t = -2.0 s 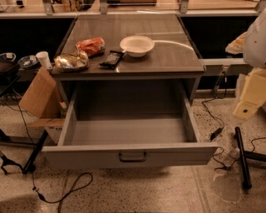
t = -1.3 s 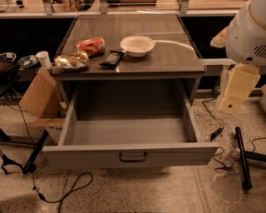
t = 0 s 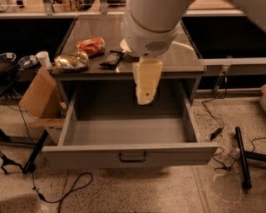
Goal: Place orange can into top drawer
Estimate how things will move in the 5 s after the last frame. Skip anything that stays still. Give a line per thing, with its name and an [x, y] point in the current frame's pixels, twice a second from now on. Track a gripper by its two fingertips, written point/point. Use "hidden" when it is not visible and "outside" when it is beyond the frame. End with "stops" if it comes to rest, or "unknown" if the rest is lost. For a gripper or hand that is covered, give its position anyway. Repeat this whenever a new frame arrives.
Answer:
robot gripper: [144, 103]/[128, 30] [135, 102]/[120, 33] [127, 100]/[112, 33] [120, 96]/[105, 32] [101, 90]/[86, 32] [86, 87]/[73, 34] [79, 85]/[66, 35] [81, 81]/[66, 36] [82, 81]/[66, 37] [81, 81]/[69, 42] [79, 78]/[71, 52]

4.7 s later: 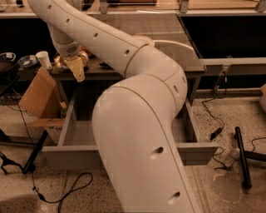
orange can: [71, 62] [74, 63] [80, 64] [87, 66] [94, 67] [98, 76] [103, 86] [104, 94] [104, 102] [108, 111] [108, 118]
robot gripper: [80, 80]/[70, 46] [78, 77]/[72, 55] [82, 77]/[78, 59] [89, 78]/[85, 60] [96, 80]/[92, 61] [100, 89]/[96, 70] [105, 97]/[101, 79] [105, 106]/[102, 87] [104, 114]/[102, 96] [107, 122]/[107, 105] [105, 128]/[107, 111]

